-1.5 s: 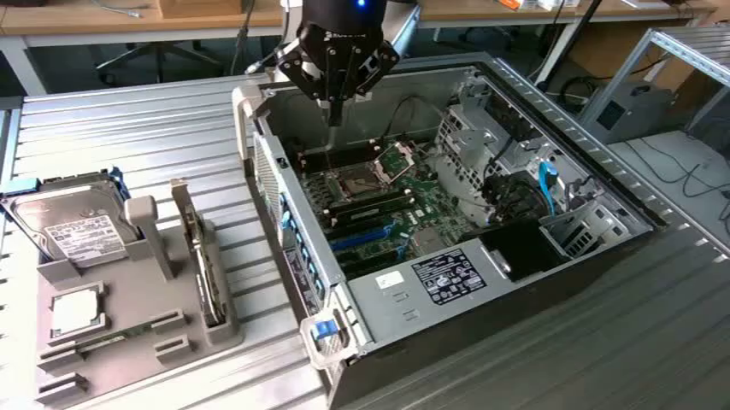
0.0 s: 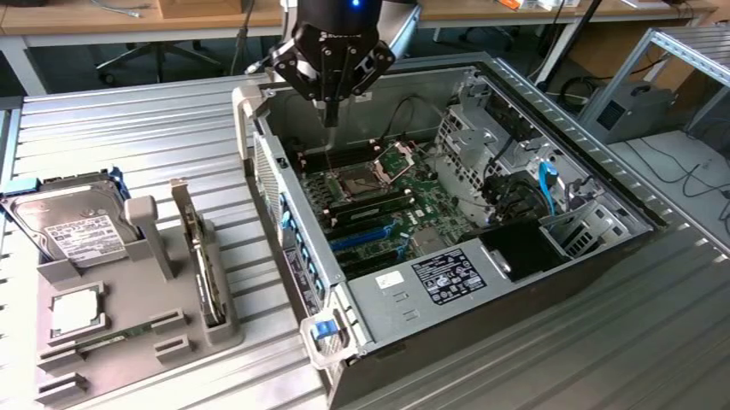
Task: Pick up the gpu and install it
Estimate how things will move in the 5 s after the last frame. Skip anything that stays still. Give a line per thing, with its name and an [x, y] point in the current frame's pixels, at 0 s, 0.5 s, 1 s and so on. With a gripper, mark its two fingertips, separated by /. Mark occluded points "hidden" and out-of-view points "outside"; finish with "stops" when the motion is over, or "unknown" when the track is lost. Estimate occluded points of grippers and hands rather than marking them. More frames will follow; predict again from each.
gripper: [329, 121]/[329, 121] [328, 121]/[328, 121] [328, 121]/[327, 121] [324, 122]/[323, 122] [316, 123]/[316, 123] [304, 126]/[303, 126] [291, 128]/[291, 128] [281, 129]/[280, 129] [272, 131]/[271, 131] [263, 133]/[262, 133] [257, 134]/[256, 134]

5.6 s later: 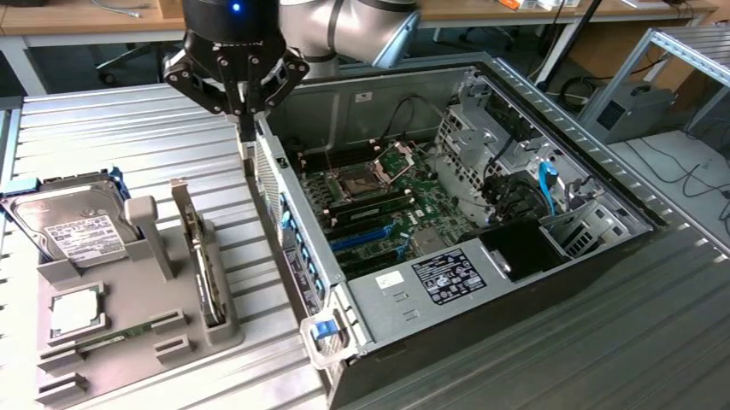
gripper: [248, 135]/[248, 135] [241, 136]/[241, 136] [234, 138]/[233, 138] [226, 139]/[226, 139] [223, 139]/[222, 139] [216, 140]/[215, 141] [206, 142]/[205, 142] [193, 144]/[192, 144] [185, 146]/[184, 146] stops

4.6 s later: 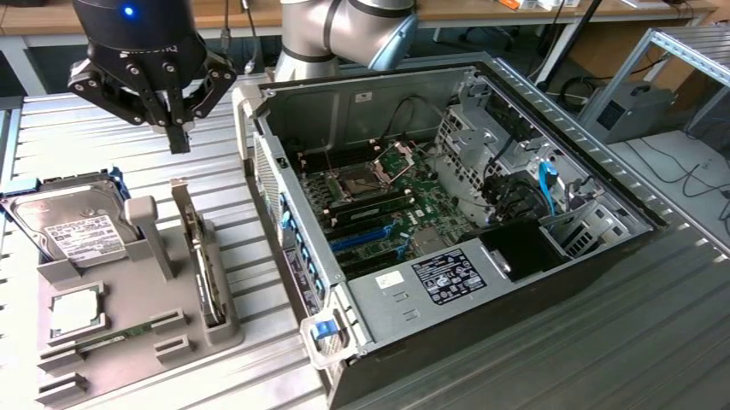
gripper: [182, 146]/[181, 146] [182, 146]/[181, 146] [182, 146]/[181, 146] [182, 147]/[181, 147] [182, 150]/[182, 150] [183, 153]/[182, 153] [184, 157]/[183, 157] [184, 159]/[183, 159] [184, 160]/[183, 160] [183, 164]/[183, 164] [183, 171]/[182, 171]

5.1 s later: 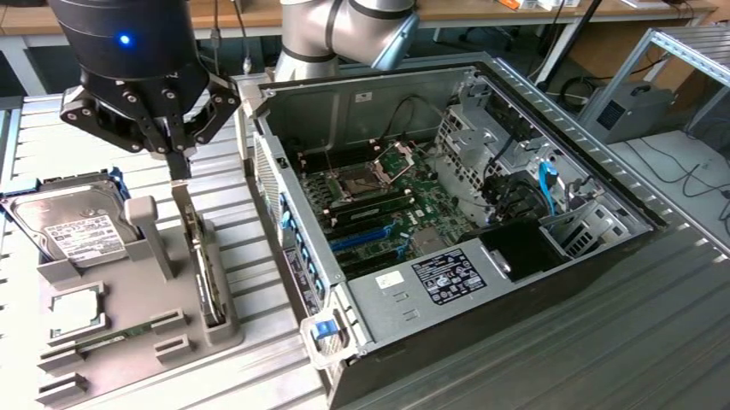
gripper: [183, 172]/[182, 172] [182, 178]/[181, 178] [182, 184]/[181, 185] [182, 192]/[182, 192] [182, 196]/[182, 196] [176, 197]/[175, 197] [175, 198]/[174, 198] [175, 198]/[174, 198] [175, 198]/[174, 198] [193, 194]/[155, 200] [197, 193]/[151, 201]

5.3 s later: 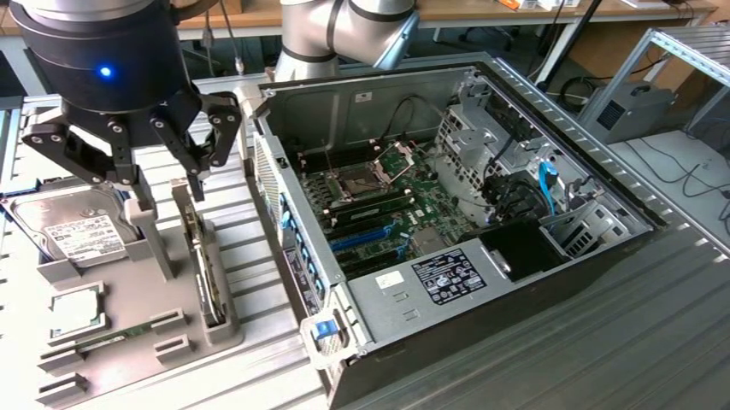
gripper: [197, 194]/[151, 202] [199, 200]/[154, 208] [201, 206]/[156, 214] [202, 211]/[159, 219] [203, 216]/[161, 224] [204, 218]/[162, 226] [205, 220]/[163, 228] [205, 222]/[164, 230] [207, 224]/[166, 232] [208, 226]/[168, 234] [210, 229]/[171, 236]

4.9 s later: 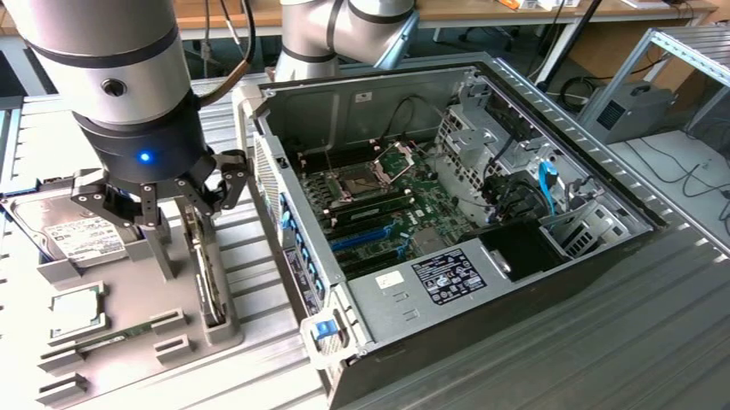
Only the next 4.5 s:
gripper: [210, 228]/[170, 236] [211, 230]/[172, 238] [212, 232]/[173, 239] [213, 236]/[175, 244] [214, 241]/[177, 248] [215, 244]/[178, 252] [214, 245]/[177, 253] [214, 246]/[177, 254] stops

